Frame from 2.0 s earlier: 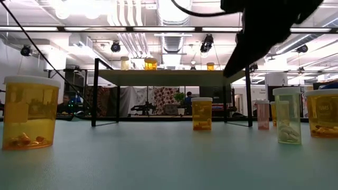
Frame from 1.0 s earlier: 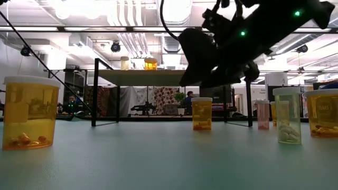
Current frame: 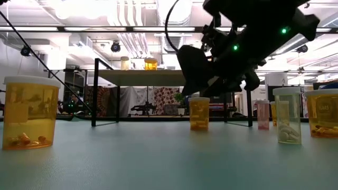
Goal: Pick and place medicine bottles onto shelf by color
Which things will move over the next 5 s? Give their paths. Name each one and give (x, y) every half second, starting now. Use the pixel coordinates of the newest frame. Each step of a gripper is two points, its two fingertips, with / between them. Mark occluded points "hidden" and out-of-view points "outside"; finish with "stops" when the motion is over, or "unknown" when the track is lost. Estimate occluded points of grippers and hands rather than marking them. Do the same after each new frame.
amber pill bottle: (199, 113) (199, 113) (199, 113) (198, 111) (192, 101) (159, 53) (141, 23) (146, 41) (149, 51) (151, 56) (152, 58)
robot's right gripper: (185, 95)/(204, 97) (190, 95)/(209, 97) (189, 107)/(208, 108) (192, 107)/(204, 108) (183, 94)/(194, 94) (151, 23)/(157, 33) (139, 17)/(148, 24) (140, 35)/(149, 40) (144, 44)/(154, 48) (147, 49)/(156, 53) (147, 50)/(157, 55)

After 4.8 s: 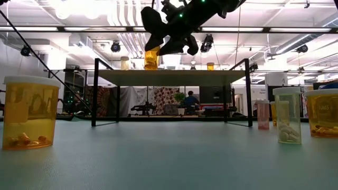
robot's right gripper: (147, 50)/(156, 54) (146, 50)/(158, 55) (148, 33)/(159, 40) (165, 51)/(166, 52) (158, 55)/(158, 55) (158, 52)/(158, 52) (170, 31)/(170, 31) (206, 14)/(205, 14) (244, 8)/(244, 8) (277, 33)/(273, 36) (334, 68)/(292, 80)

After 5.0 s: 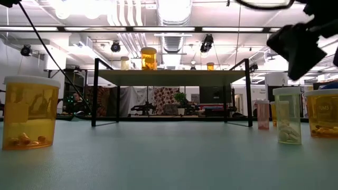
pale green pill bottle: (288, 116) (287, 116) (287, 116) (220, 60) (175, 13) (169, 10) (153, 7) (132, 19) (124, 41) (123, 55) (120, 60)
robot's left gripper: outside outside outside outside outside (165, 12)/outside (124, 14)/(123, 9) (102, 9)/(105, 7) (97, 3)/(100, 0) stops
robot's right gripper: (334, 68)/(292, 80) (306, 94)/(275, 97) (287, 95)/(276, 96) (218, 39)/(214, 45) outside/(176, 1) outside outside (127, 1)/(129, 6) (120, 29)/(122, 32) (120, 44)/(122, 46) (117, 46)/(121, 49)

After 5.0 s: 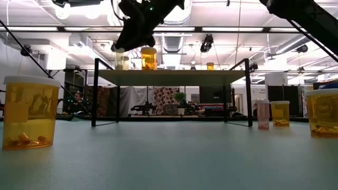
pink pill bottle: (263, 115) (263, 115) (263, 115) (263, 115) (263, 115) (263, 115) (263, 115) (263, 115) (263, 115) (263, 115) (233, 91)
robot's left gripper: (98, 3)/outside (99, 3)/outside (99, 1)/outside outside outside stops
robot's right gripper: (117, 46)/(121, 49) (118, 47)/(123, 51) (128, 30)/(131, 35) (174, 1)/(173, 9) (242, 19)/(244, 32) (273, 77)/(281, 78) (270, 98)/(279, 96) (257, 103)/(268, 100) (256, 109)/(266, 108) (259, 108)/(264, 108) (251, 55)/(252, 61)

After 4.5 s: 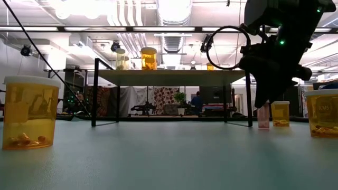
pink pill bottle: (263, 115) (233, 91) (204, 67) (174, 43) (174, 56) (173, 63) (172, 64) stops
robot's right gripper: (259, 108)/(264, 108) (251, 55)/(252, 61) (188, 2)/(190, 8) (172, 37)/(175, 39) (168, 52)/(171, 53) (172, 61)/(175, 62) (170, 62)/(173, 63) (169, 62)/(172, 63) (168, 62)/(172, 63) (169, 53)/(174, 55) (163, 5)/(166, 10)

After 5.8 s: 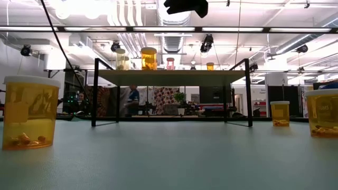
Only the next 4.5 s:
wide amber pill bottle: (324, 113) (324, 113) (324, 113) (324, 113) (324, 113) (324, 113) (324, 113) (324, 110) (311, 80) (243, 28)
robot's right gripper: (165, 6)/(167, 12) (167, 6)/(169, 12) (242, 21)/(243, 27) (324, 45)/(307, 54) outside/(315, 67) outside/(317, 89) outside/(312, 95) (329, 101)/(313, 99) (316, 69)/(301, 74) outside/(227, 10)

